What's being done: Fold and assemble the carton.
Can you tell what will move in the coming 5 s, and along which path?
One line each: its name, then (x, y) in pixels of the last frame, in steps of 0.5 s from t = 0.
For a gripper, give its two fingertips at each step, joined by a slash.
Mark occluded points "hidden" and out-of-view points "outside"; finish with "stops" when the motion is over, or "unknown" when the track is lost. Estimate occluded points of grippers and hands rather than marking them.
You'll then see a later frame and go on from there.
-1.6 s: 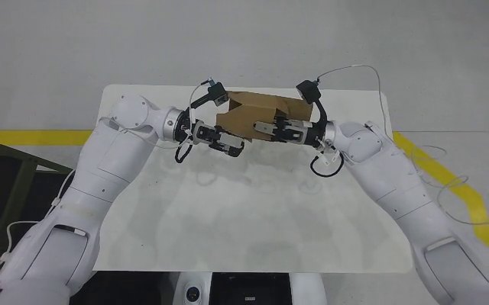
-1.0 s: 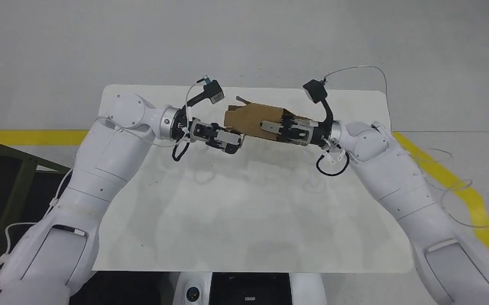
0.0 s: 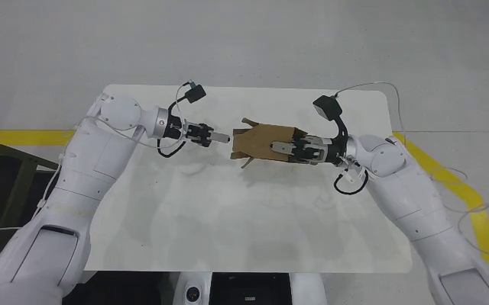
brown cardboard carton: (269, 143) (266, 144) (262, 146) (261, 147) (260, 146) (272, 131) (271, 130) (264, 141) (262, 142) (263, 146) (261, 161)
robot's left gripper: (211, 138)/(228, 140) (220, 144)/(238, 149) (223, 144)/(239, 149) (223, 142)/(239, 146) (223, 141)/(240, 145) (217, 144)/(236, 151) (224, 144)/(242, 152) (225, 141)/(243, 150) (227, 144)/(244, 152) (224, 143)/(241, 149) (212, 130)/(226, 133)
robot's right gripper: (270, 145)/(270, 145) (264, 146)/(264, 145) (259, 149)/(259, 149) (256, 153)/(256, 153) (256, 153)/(256, 153) (267, 137)/(267, 136) (266, 135)/(266, 135) (259, 147)/(259, 147) (257, 146)/(257, 146) (259, 152)/(259, 151) (257, 167)/(257, 167)

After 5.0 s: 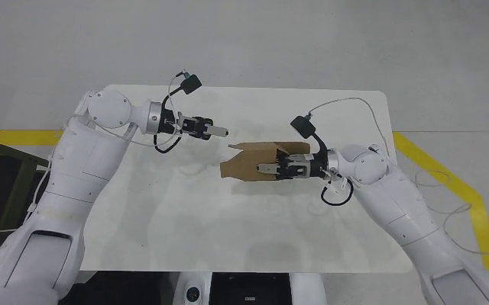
brown cardboard carton: (261, 161) (263, 157) (265, 153) (277, 144) (274, 145) (267, 151) (264, 150) (261, 149) stops
robot's left gripper: (212, 130)/(226, 133) (221, 144)/(237, 151) (225, 143)/(241, 150) (218, 136)/(233, 141) (217, 138)/(238, 150) (209, 137)/(232, 146) (216, 138)/(238, 149) (221, 138)/(243, 150) (224, 139)/(244, 150) (222, 135)/(239, 146) (226, 133)/(243, 145)
robot's right gripper: (257, 167)/(257, 167) (257, 164)/(256, 164) (255, 164)/(255, 163) (272, 149)/(272, 149) (267, 150)/(267, 149) (259, 157)/(259, 157) (252, 158)/(252, 158) (250, 156)/(250, 156) (251, 155)/(251, 155) (252, 153)/(252, 153) (251, 151)/(250, 151)

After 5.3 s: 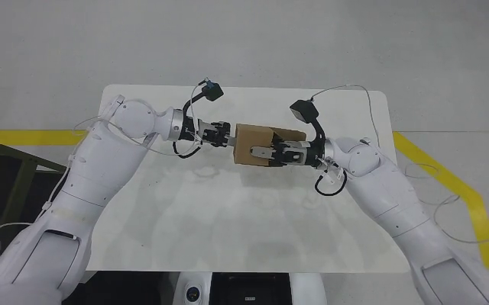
brown cardboard carton: (260, 145) (261, 151) (260, 155) (255, 157) stops
robot's left gripper: (228, 133)/(245, 145) (216, 127)/(235, 139) (203, 118)/(224, 142) (192, 121)/(213, 149) (192, 128)/(211, 162) (205, 132)/(218, 171) (210, 131)/(224, 170) (210, 131)/(224, 170) (210, 125)/(221, 167) (220, 124)/(223, 171) (233, 127)/(236, 172)
robot's right gripper: (250, 150)/(250, 150) (254, 154)/(254, 154) (244, 158)/(244, 158) (245, 162)/(250, 158) (252, 163)/(257, 156) (267, 162)/(267, 148) (267, 159)/(270, 147) (266, 152)/(266, 152) (268, 163)/(268, 163) (272, 172)/(272, 172) (271, 174)/(271, 175)

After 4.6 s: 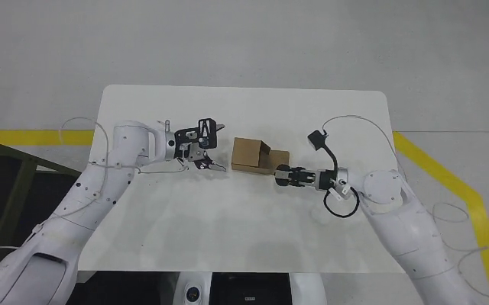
robot's left gripper: (222, 126)/(224, 172) (234, 126)/(238, 171) (240, 131)/(243, 176) (242, 133)/(244, 177) (242, 134)/(245, 178) (241, 132)/(246, 176) (244, 133)/(248, 177) (245, 133)/(249, 177) (244, 134)/(248, 178) stops
robot's right gripper: (273, 173)/(273, 173) (270, 173)/(270, 173) (263, 167)/(263, 167) (256, 162)/(256, 162) (253, 162)/(253, 162) (274, 164)/(274, 164) (272, 154)/(272, 154) (257, 159)/(257, 159) (256, 158)/(256, 158) (276, 162)/(276, 162) (286, 168)/(293, 173)

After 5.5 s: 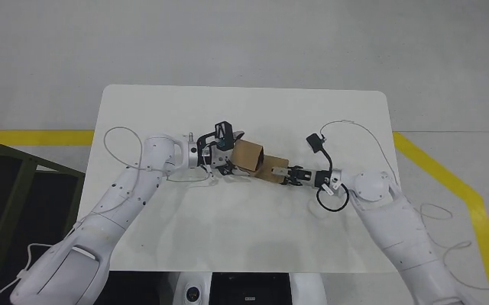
robot's left gripper: (242, 134)/(248, 177) (243, 134)/(248, 178) (242, 135)/(247, 178) (242, 135)/(247, 178) (241, 135)/(247, 178) (241, 135)/(246, 178) (241, 135)/(247, 179) (241, 135)/(246, 179) (235, 129)/(243, 172) (204, 105)/(221, 147) (169, 83)/(192, 122)
robot's right gripper: (272, 169)/(278, 174) (260, 164)/(264, 167) (261, 160)/(262, 163) (260, 160)/(262, 162) (262, 158)/(264, 159) (261, 160)/(263, 160) (255, 158)/(257, 158) (255, 158)/(259, 159) (266, 161)/(270, 161) (306, 152)/(307, 134) (351, 122)/(364, 100)

